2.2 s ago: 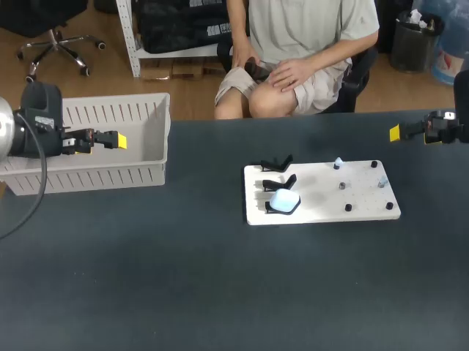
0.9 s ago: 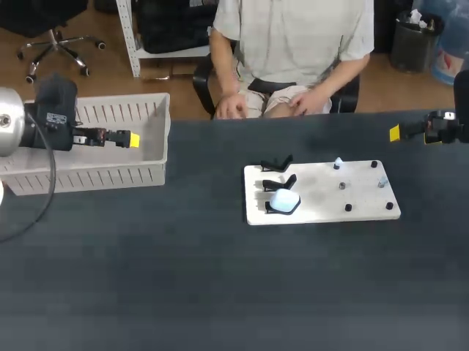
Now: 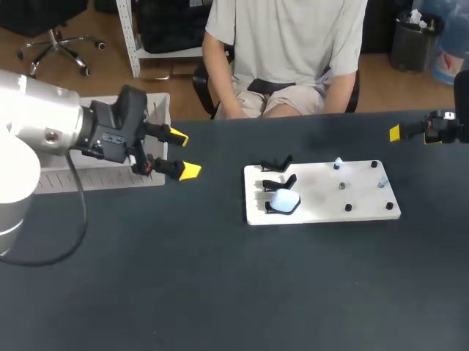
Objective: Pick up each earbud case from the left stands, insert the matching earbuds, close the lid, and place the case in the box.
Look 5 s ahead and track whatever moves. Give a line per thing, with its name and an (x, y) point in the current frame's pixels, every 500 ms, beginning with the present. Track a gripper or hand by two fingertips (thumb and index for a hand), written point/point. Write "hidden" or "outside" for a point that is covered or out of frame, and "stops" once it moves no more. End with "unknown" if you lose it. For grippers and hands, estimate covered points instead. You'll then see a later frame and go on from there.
light blue earbud case: (284, 200) (284, 200) (284, 200) (284, 200) (284, 200) (284, 200) (284, 200) (285, 200) (283, 193) (283, 182) (283, 174)
human hand on the right: (317, 124)/(320, 134) (303, 117)/(303, 128) (239, 118)/(236, 128) (240, 119)/(237, 128) (243, 120)/(240, 129) (249, 120)/(246, 130) stops
robot's left gripper: (188, 143)/(199, 171) (225, 167)/(230, 198) (248, 175)/(252, 204) (263, 181)/(264, 208) (272, 192)/(272, 213) (278, 194)/(278, 212) (282, 194)/(282, 210) (284, 196)/(284, 210) (285, 198)/(285, 206) (283, 174)/(282, 182) (284, 174)/(284, 183)

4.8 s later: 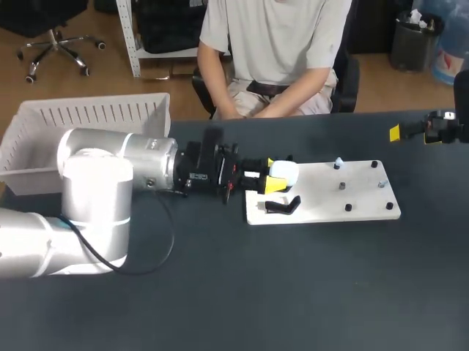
light blue earbud case: (284, 173) (282, 175) (287, 177) (298, 175) (296, 183) (294, 190) stops
robot's left gripper: (286, 172)/(286, 181) (284, 174)/(284, 183) (289, 176)/(289, 185) (299, 173)/(300, 183) (294, 186)/(295, 196) (294, 188)/(294, 199) stops
robot's right gripper: (394, 137)/(426, 140) (394, 137)/(426, 140) (386, 139)/(418, 140) (372, 162)/(402, 159) (334, 188)/(365, 181) (312, 202)/(346, 196) (303, 204)/(338, 198) (299, 203)/(335, 197) (299, 199)/(334, 193) (319, 174)/(355, 165) (376, 175)/(415, 159)

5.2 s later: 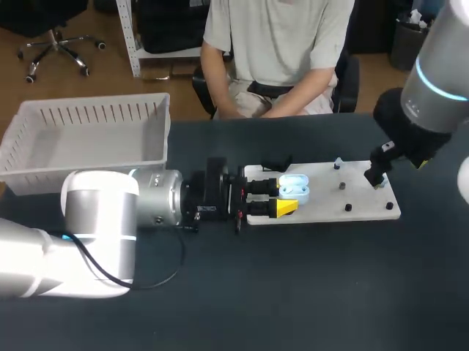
light blue earbud: (383, 181) (383, 181) (383, 181) (383, 181) (383, 180) (380, 178) (360, 171) (339, 163) (327, 166) (316, 169) (307, 172)
human hand on the left: (246, 120)/(243, 128) (246, 120)/(243, 128) (246, 120)/(243, 128) (242, 115)/(238, 122) (220, 88)/(213, 94) (194, 62)/(185, 67) (152, 36)/(146, 42) (111, 10)/(106, 17) outside outside outside
human hand on the right: (256, 121)/(252, 130) (256, 121)/(252, 130) (255, 121)/(252, 130) (252, 117)/(249, 127) (238, 102)/(241, 112) (228, 87)/(236, 98) (230, 74)/(249, 86) (232, 60)/(261, 74) outside outside outside
robot's right gripper: (377, 185)/(416, 166) (377, 187)/(406, 174) (378, 184)/(396, 177) (380, 185)/(394, 179) (384, 185)/(391, 181) (383, 181)/(390, 178) (379, 173)/(387, 169) (335, 168)/(345, 165) (320, 175)/(329, 172) (311, 176)/(321, 175) (307, 174)/(317, 176)

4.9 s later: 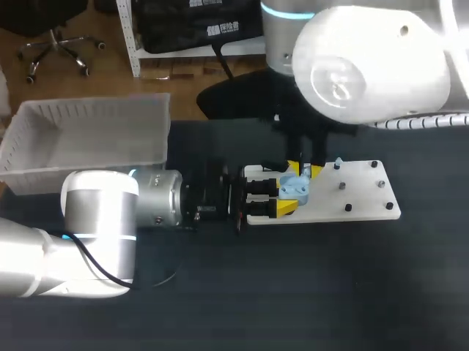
light blue earbud: (306, 172) (308, 174) (305, 178) (300, 181) (297, 183) (296, 184) (296, 186) (298, 188) stops
robot's right gripper: (306, 174)/(315, 176) (311, 176)/(320, 179) (303, 181)/(311, 185) (300, 182)/(308, 185) (297, 183)/(305, 186) (297, 184)/(304, 187) (298, 186)/(306, 189) (297, 189)/(306, 193) (299, 159)/(322, 168) (337, 145)/(361, 150) (337, 155)/(361, 156)

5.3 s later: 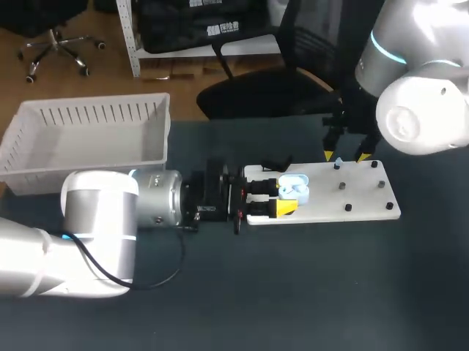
light blue earbud: (339, 162) (339, 162) (339, 162) (339, 162) (339, 162) (343, 155) (350, 143) (348, 144) (344, 148) (337, 155) (312, 172)
robot's right gripper: (331, 158)/(357, 160) (337, 163)/(356, 165) (335, 163)/(351, 165) (335, 164)/(348, 166) (335, 166)/(345, 168) (337, 163)/(344, 164) (346, 147)/(353, 148) (351, 138)/(359, 137) (357, 146)/(365, 144) (324, 156)/(332, 153) (301, 171)/(307, 168)

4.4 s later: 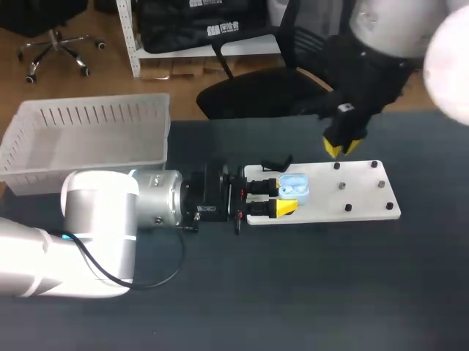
light blue earbud: (341, 151) (317, 168) (295, 183) (292, 187) (291, 190) stops
robot's right gripper: (335, 153)/(342, 151) (305, 168)/(312, 165) (290, 182)/(297, 178) (288, 187)/(294, 184) (288, 189)/(294, 186) (288, 190)/(294, 187) (288, 190)/(294, 188) (286, 190)/(293, 187) (286, 192)/(293, 189) (288, 192)/(294, 189) (284, 194)/(296, 187)

